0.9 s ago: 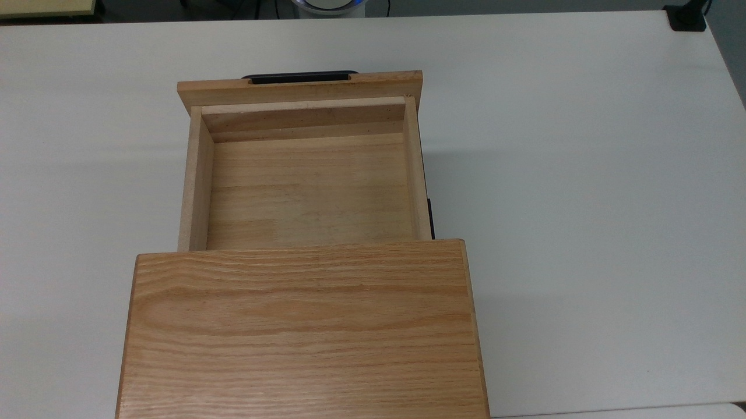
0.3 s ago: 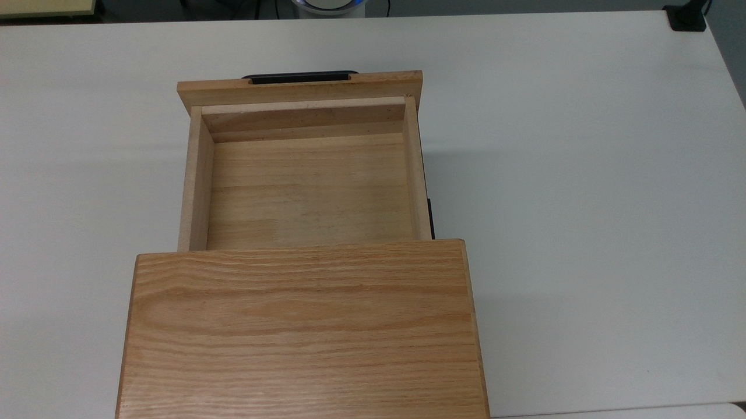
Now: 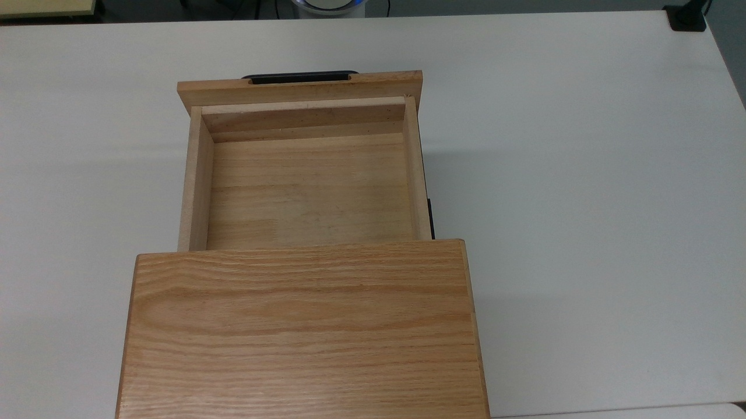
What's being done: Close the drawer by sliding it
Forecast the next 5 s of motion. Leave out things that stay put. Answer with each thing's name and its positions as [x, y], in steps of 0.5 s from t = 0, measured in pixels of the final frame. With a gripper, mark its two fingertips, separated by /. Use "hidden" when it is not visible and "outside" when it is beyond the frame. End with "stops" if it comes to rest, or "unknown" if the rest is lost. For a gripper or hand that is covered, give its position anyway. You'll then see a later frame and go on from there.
wooden drawer with black handle: [305, 178] [305, 178] [305, 191] [305, 195] [305, 197] [305, 225] [305, 246] [305, 248] [305, 248] [305, 254] [306, 287]
gripper: outside [281, 11]/[289, 12] [296, 82]/[296, 82] [296, 82]/[296, 82] [296, 82]/[296, 82] [296, 99]/[297, 99] [296, 99]/[297, 99] [296, 99]/[297, 99] [295, 105]/[295, 105] [290, 137]/[290, 137] [296, 175]/[296, 175]

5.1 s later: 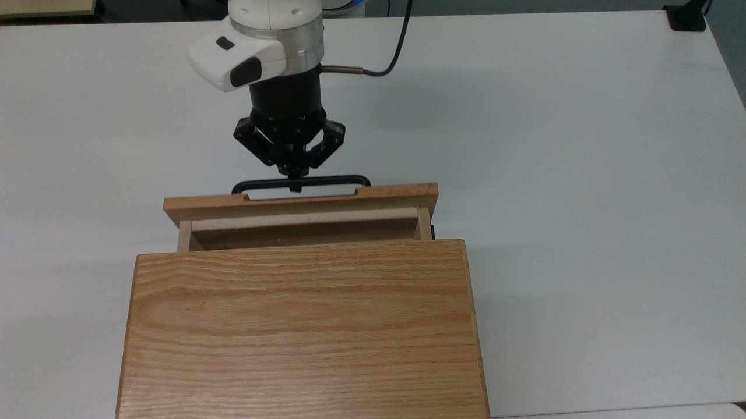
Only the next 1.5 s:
wooden drawer with black handle: [307, 297] [307, 341] [307, 355] [307, 356]
gripper: [296, 188]/[297, 188] [296, 231]/[296, 231] [295, 248]/[295, 248] [289, 226]/[292, 227]

